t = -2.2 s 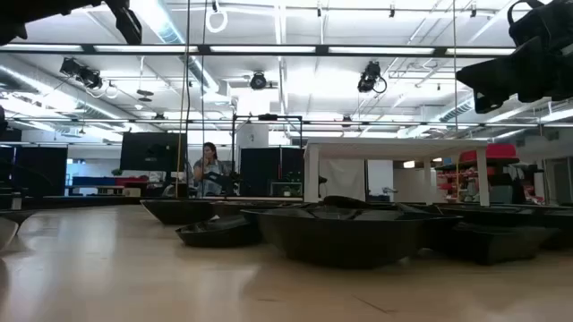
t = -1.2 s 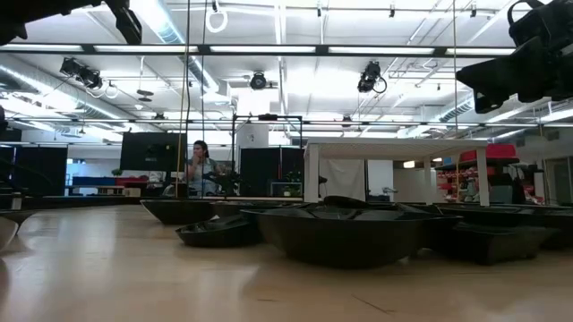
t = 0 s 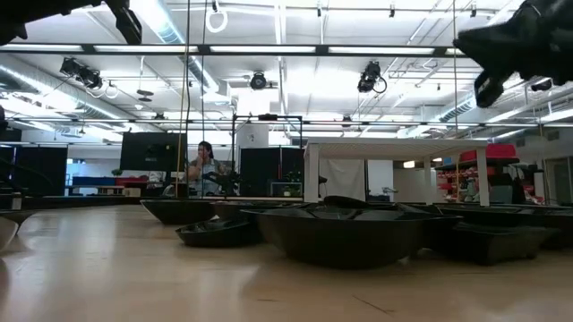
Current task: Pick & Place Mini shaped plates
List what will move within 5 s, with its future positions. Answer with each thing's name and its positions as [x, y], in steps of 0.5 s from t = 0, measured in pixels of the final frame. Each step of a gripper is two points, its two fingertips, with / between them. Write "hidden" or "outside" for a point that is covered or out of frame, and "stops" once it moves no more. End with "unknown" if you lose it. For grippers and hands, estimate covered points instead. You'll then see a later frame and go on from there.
black round mini plate: [464, 212] [464, 212] [464, 212] [464, 212] [464, 212] [458, 195] [443, 153] [406, 123] [346, 116] [336, 132] [339, 137]
robot's right gripper: [457, 36]/[453, 42] [435, 42]/[433, 48] [447, 103]/[449, 119] [456, 183]/[454, 193] [446, 202]/[442, 207] [449, 211]/[447, 214] [442, 189]/[442, 189] [384, 80]/[384, 80] [346, 119]/[346, 119] [343, 131]/[344, 131] [346, 133]/[347, 134]

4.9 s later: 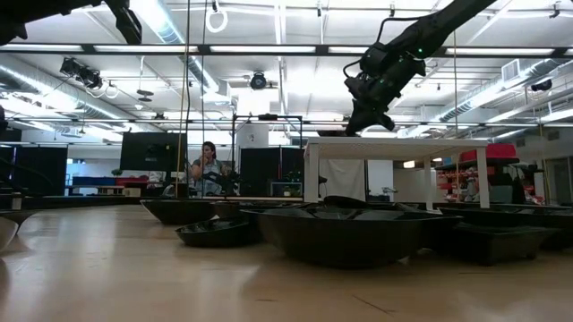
black square mini plate: [509, 212] [509, 212] [509, 212] [509, 212] [507, 210] [500, 203] [400, 115] [409, 130] [414, 140] hidden hidden
robot's right gripper: [345, 133]/[346, 133] [341, 115]/[346, 119] [356, 65]/[357, 69] [498, 179]/[504, 182] [510, 218]/[518, 220] [500, 206]/[501, 207] [399, 95]/[399, 95] [420, 124]/[420, 124] [419, 140]/[420, 141] [419, 139]/[425, 143] [421, 121]/[427, 124]

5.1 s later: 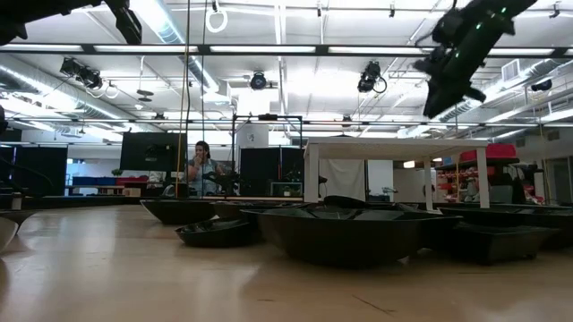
small black angular dish: [540, 215] [540, 215] [540, 215] [540, 215] [540, 215] [540, 215] [528, 208] [464, 160] [389, 116] [385, 135] [389, 139]
robot's right gripper: [423, 114]/[428, 116] [410, 72]/[410, 74] [568, 137]/outside outside [530, 203]/[545, 209] [537, 206]/[556, 215] [546, 222]/[551, 224] [433, 132]/[434, 133] [390, 127]/[390, 127] [385, 135]/[386, 136] [386, 129]/[391, 132]

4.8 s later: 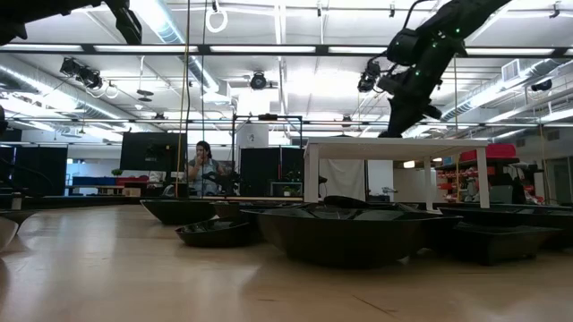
black oval mini plate: [369, 210] [369, 210] [369, 210] [369, 210] [369, 210] [369, 207] [368, 204] [366, 178] [357, 87] [344, 111] [345, 129]
robot's right gripper: [387, 134]/[392, 136] [404, 138]/[408, 139] [394, 141]/[395, 141] [384, 125]/[384, 125] [369, 79]/[369, 79] [417, 148]/[423, 152] [408, 205]/[420, 213] [406, 202]/[407, 203] [375, 83]/[375, 83] [353, 116]/[354, 116] [354, 128]/[354, 128]

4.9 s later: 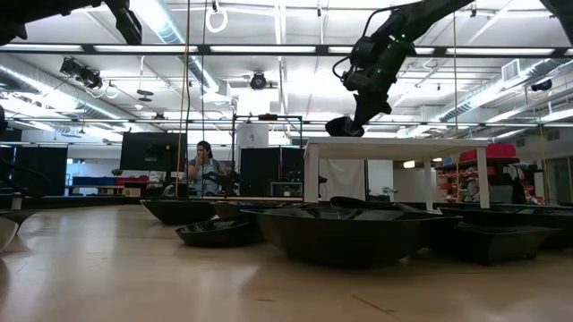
black square mini plate: hidden hidden hidden hidden hidden hidden hidden hidden [400, 99] [400, 116] [404, 132]
robot's right gripper: [354, 128]/[354, 128] [346, 124]/[350, 126] [320, 91]/[321, 95] [407, 111]/[407, 112] outside outside outside [571, 174]/[571, 174] [418, 65]/[418, 65] [407, 123]/[407, 123] [419, 122]/[419, 122]

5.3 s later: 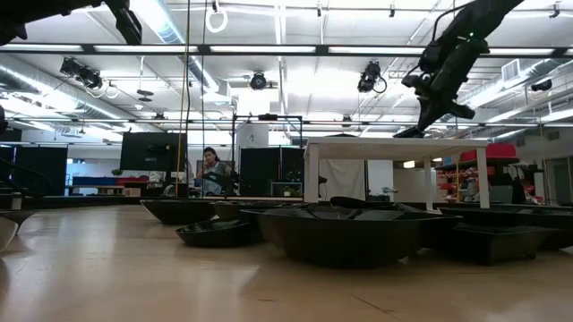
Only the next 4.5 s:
shallow black mini dish: hidden hidden hidden hidden hidden hidden hidden hidden [369, 113] [388, 107]
robot's right gripper: [419, 131]/[419, 131] [418, 134]/[419, 135] [407, 123]/[413, 126] [376, 82]/[377, 83] [399, 126]/[402, 129] [382, 190]/[391, 194] [369, 210]/[376, 212] [376, 206]/[376, 206] [369, 97]/[369, 97] [397, 111]/[397, 111]

